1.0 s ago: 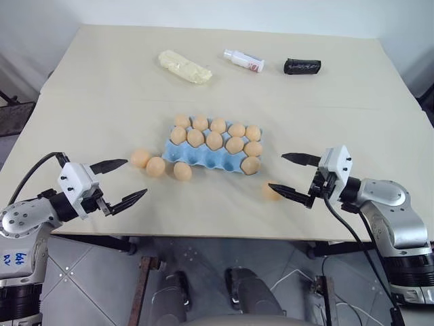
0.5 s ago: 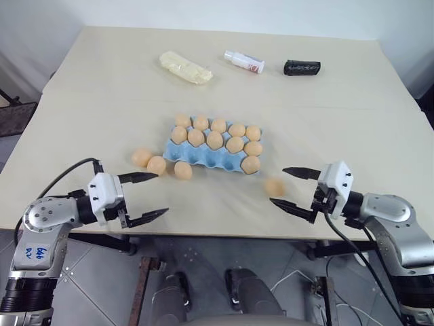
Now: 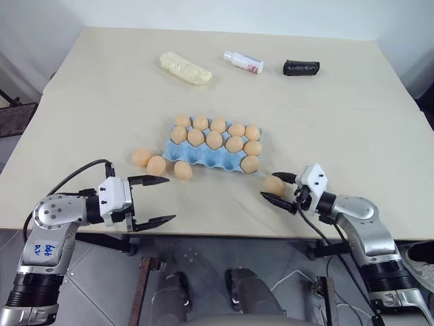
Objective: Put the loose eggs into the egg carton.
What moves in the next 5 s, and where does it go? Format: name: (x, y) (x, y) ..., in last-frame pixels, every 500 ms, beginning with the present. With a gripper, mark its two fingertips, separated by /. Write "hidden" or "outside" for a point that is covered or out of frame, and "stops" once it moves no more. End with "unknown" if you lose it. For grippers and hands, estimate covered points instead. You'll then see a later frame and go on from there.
brown egg: (273, 186) (263, 173) (242, 154) (232, 159) (234, 160) (237, 158) (238, 158) (238, 158) (241, 158) (238, 158) (237, 158)
brown egg: (182, 170) (180, 170) (180, 170) (182, 170) (186, 169) (192, 167) (196, 170) (197, 174) (222, 145) (218, 152) (217, 152)
brown egg: (156, 166) (153, 166) (154, 166) (156, 166) (159, 165) (165, 162) (166, 162) (168, 162) (170, 160) (168, 162) (170, 166)
brown egg: (142, 158) (138, 158) (139, 158) (141, 158) (145, 156) (148, 155) (149, 155) (149, 155) (154, 154) (150, 155) hidden
blue egg carton: (214, 145) (210, 145) (211, 145) (213, 145) (217, 145) (221, 142) (222, 142) (222, 142) (227, 142) (222, 142) (221, 142)
left gripper: (170, 180)/(176, 216) (149, 179)/(163, 209) (135, 181)/(154, 207) (120, 183)/(142, 207) (162, 174)/(185, 194) (184, 167)/(208, 181) (190, 166)/(211, 177) (192, 166)/(208, 176) (218, 137)/(233, 151) (199, 135)/(218, 160) (170, 140)/(191, 164)
right gripper: (271, 174)/(260, 192) (266, 164)/(250, 178) (258, 148)/(244, 169) (269, 159)/(257, 187) (273, 160)/(260, 189) (271, 159)/(257, 188) (271, 157)/(256, 186) (272, 156)/(256, 184) (270, 155)/(253, 183) (268, 154)/(250, 183) (261, 154)/(245, 184)

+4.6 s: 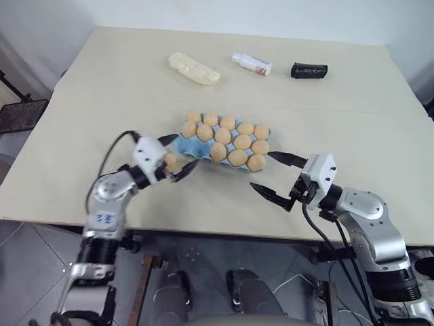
brown egg: (167, 162) (171, 166) (174, 170) (182, 164) (193, 150) (201, 142) (200, 147) (201, 147) (200, 146) (202, 140) (200, 141)
brown egg: hidden hidden (149, 156) hidden hidden (147, 155) (148, 155) (149, 155) (151, 153) (171, 139) (181, 134)
left gripper: (179, 134)/(199, 160) (168, 142)/(190, 165) (157, 149)/(180, 169) (175, 151)/(194, 165) (192, 139)/(208, 151) (183, 137)/(200, 156) (131, 158)/(155, 178) (118, 158)/(145, 171) (149, 141)/(168, 150) (174, 128)/(186, 136) (182, 123)/(195, 132)
right gripper: (267, 153)/(250, 182) (259, 154)/(244, 184) (251, 155)/(239, 186) (252, 155)/(238, 186) (253, 155)/(238, 184) stops

